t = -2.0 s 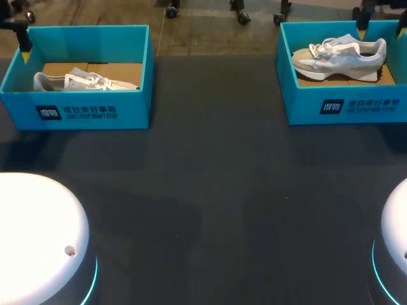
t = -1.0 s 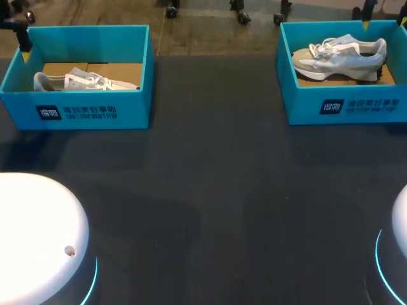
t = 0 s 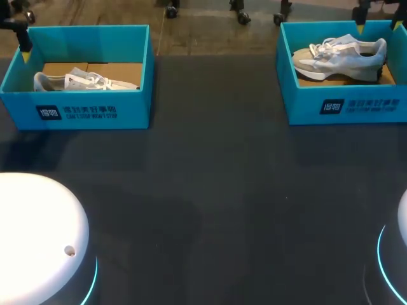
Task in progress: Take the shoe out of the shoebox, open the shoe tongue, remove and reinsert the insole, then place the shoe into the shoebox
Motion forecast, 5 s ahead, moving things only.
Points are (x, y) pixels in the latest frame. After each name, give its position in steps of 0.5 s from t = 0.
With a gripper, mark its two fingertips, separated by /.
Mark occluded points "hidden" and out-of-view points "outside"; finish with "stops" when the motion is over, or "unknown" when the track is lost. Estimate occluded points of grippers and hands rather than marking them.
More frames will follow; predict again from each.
white and beige sneaker: (340, 60) (340, 60) (340, 60) (340, 60) (340, 60) (340, 60) (340, 60) (340, 57) (340, 53) (343, 34) (333, 13)
robot's right gripper: (361, 33)/(390, 30) (361, 33)/(390, 30) (361, 41)/(390, 38) (365, 44)/(393, 41) (370, 47)/(398, 45) (369, 53)/(392, 52) (366, 62)/(388, 61) (373, 65)/(382, 65) (377, 61)/(382, 61) (386, 41)/(392, 41) (380, 18)/(386, 17)

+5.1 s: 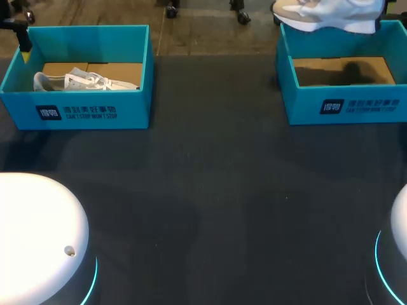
white and beige sneaker: (330, 9) (310, 15) (302, 30) (291, 53) (269, 92) (247, 121) (224, 150) (209, 165) (202, 182) (199, 195) (197, 199)
robot's right gripper: (378, 13)/(384, 13) (363, 17)/(370, 16) (360, 35)/(367, 35) (347, 62)/(354, 61) (329, 91)/(336, 91) (329, 97)/(336, 97) (286, 151)/(293, 150) (274, 160)/(281, 160) (261, 187)/(267, 186) (258, 199)/(264, 198) (254, 208)/(260, 208)

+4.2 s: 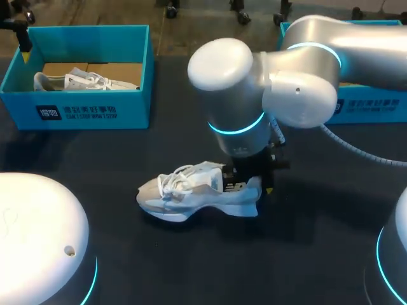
white and beige sneaker: (200, 193) (199, 197) (197, 201) (195, 205) stops
robot's right gripper: (260, 192)/(267, 192) (256, 203)/(262, 203) (252, 210)/(258, 210) (233, 193)/(265, 193) (240, 178)/(278, 177) (267, 186)/(302, 177) (283, 185)/(312, 169) (293, 191)/(311, 172) (307, 197)/(305, 174) (311, 196)/(302, 172) (306, 202)/(303, 175)

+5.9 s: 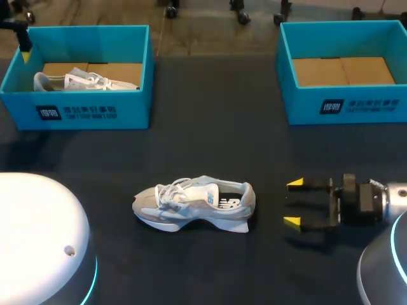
robot's left gripper: (24, 60)/outside (24, 60)/outside (24, 60)/outside (24, 60)/outside (24, 60)/outside (24, 60)/outside (24, 60)/outside (24, 60)/outside (24, 60)/outside (32, 63)/outside (63, 79)/(24, 87)
robot's right gripper: (285, 219)/(288, 190) (269, 225)/(273, 195) (255, 226)/(260, 197) (247, 224)/(253, 195) (238, 223)/(245, 195) (229, 224)/(235, 196) (225, 221)/(230, 196) (231, 215)/(234, 190) (234, 213)/(234, 188) stops

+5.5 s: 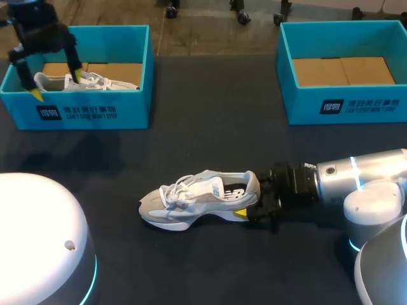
robot's left gripper: (76, 85)/(44, 100) (90, 95)/(74, 118) (110, 115)/(112, 140) (114, 118)/(132, 140) (139, 147)/(172, 162) (147, 156)/(184, 167) (169, 170)/(208, 175) (187, 179)/(224, 181) (199, 180)/(233, 183) (193, 186)/(225, 191) (196, 190)/(214, 194)

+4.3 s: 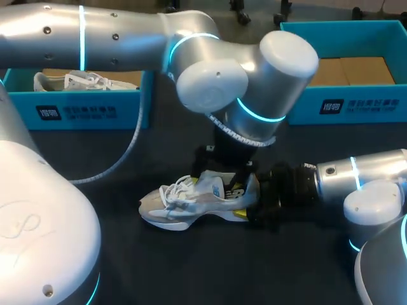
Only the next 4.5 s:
robot's left gripper: (196, 182)/(228, 187) (195, 189)/(217, 194) (194, 187)/(210, 191) (194, 188)/(208, 190) (199, 184)/(200, 184) (175, 173)/(177, 173) (150, 179)/(152, 179) (153, 185)/(155, 184) (154, 184)/(176, 180) (161, 162)/(193, 160)

